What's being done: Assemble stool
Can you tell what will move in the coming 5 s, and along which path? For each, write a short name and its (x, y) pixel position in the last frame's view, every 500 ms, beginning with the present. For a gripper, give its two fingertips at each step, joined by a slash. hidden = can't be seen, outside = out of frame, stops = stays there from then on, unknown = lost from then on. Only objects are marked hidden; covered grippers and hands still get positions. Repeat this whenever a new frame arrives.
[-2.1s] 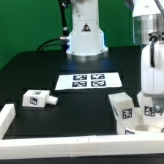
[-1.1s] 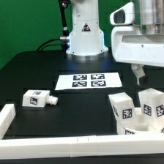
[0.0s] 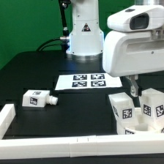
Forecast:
white tagged stool leg: (124, 111) (123, 111) (123, 111) (124, 111) (124, 109) (126, 109) (130, 111) (128, 114) stops
white tagged stool leg: (153, 109) (153, 109) (155, 110) (157, 110) (158, 109) (159, 109) (162, 108) stops
gripper: (140, 95)/outside (140, 103)/outside (145, 108)/outside (149, 106)/outside (154, 104)/outside (162, 101)/outside outside outside (161, 90)/outside (150, 93)/outside (157, 92)/outside

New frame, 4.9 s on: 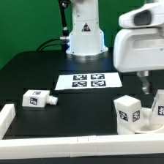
round white stool seat: (143, 126) (143, 126) (143, 126) (141, 124) (139, 123) (139, 121) (139, 121) (142, 123) (143, 124) (144, 126) (144, 126)
white tagged stool leg: (128, 114) (128, 114) (128, 114) (126, 109) (123, 105) (122, 99) (124, 97) (134, 98) (138, 99) (141, 100) (141, 100)
white tagged stool leg: (161, 110) (161, 110) (161, 110) (159, 110) (156, 110) (152, 110) (145, 111) (137, 111) (132, 112) (128, 113) (128, 113)
gripper: (151, 93)/outside (158, 93)/outside outside (162, 110)/(161, 98) (158, 106)/(163, 101) (145, 105)/(159, 103) (137, 104)/(155, 107) (133, 103)/(149, 108) (125, 105)/(133, 112) (122, 99)/(137, 112) (107, 86)/(122, 95)

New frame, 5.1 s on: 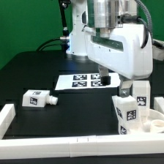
gripper: (107, 86)/(122, 95) (82, 78)/(99, 83) (79, 80)/(93, 85) (65, 82)/(75, 87) (32, 82)/(36, 87) (29, 84)/(30, 89) (28, 82)/(27, 87) (31, 85)/(31, 92) (35, 85)/(29, 93) (45, 93)/(40, 102) (45, 93)/(40, 102)

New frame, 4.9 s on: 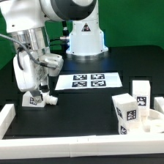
white tagged stool leg: (38, 99) (38, 99) (38, 99) (42, 97) (46, 96) (50, 94) (53, 94) (55, 96) (57, 98) stops
gripper: (45, 93)/(40, 102) (44, 92)/(39, 100) (38, 89)/(31, 96) (43, 96)/(36, 106) (51, 96)/(52, 100) (49, 94)/(55, 97) (51, 95)/(62, 96) (52, 97)/(64, 96) (48, 97)/(71, 95) (48, 91)/(72, 87) (49, 87)/(73, 84)

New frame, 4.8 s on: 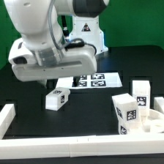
white tagged stool leg: (57, 98) (57, 98) (57, 98) (57, 98) (57, 98) (58, 96) (61, 89) (69, 81) (93, 73) (116, 66) (139, 62)
gripper: (50, 88)/(74, 85) (41, 84)/(64, 84) (38, 87)/(61, 87) (44, 95)/(67, 98) (47, 97)/(67, 101) (52, 99)/(62, 101) (51, 87)/(63, 89) (64, 76)/(77, 77) (70, 71)/(84, 71) (119, 55)/(137, 55) (139, 59)/(158, 59)

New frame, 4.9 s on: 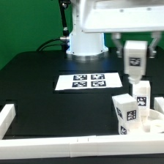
white tagged stool leg: (135, 61) (152, 69) (160, 81) (160, 95) (161, 106) (162, 110) (162, 110) (161, 110) (161, 110) (160, 110) (159, 109)
gripper: (129, 57)/(148, 57) (151, 68)/outside (147, 81)/outside (152, 94)/outside (154, 102)/outside (155, 106)/outside (154, 106)/outside (148, 102)/outside (142, 103)/outside (146, 105)/outside (153, 105)/outside

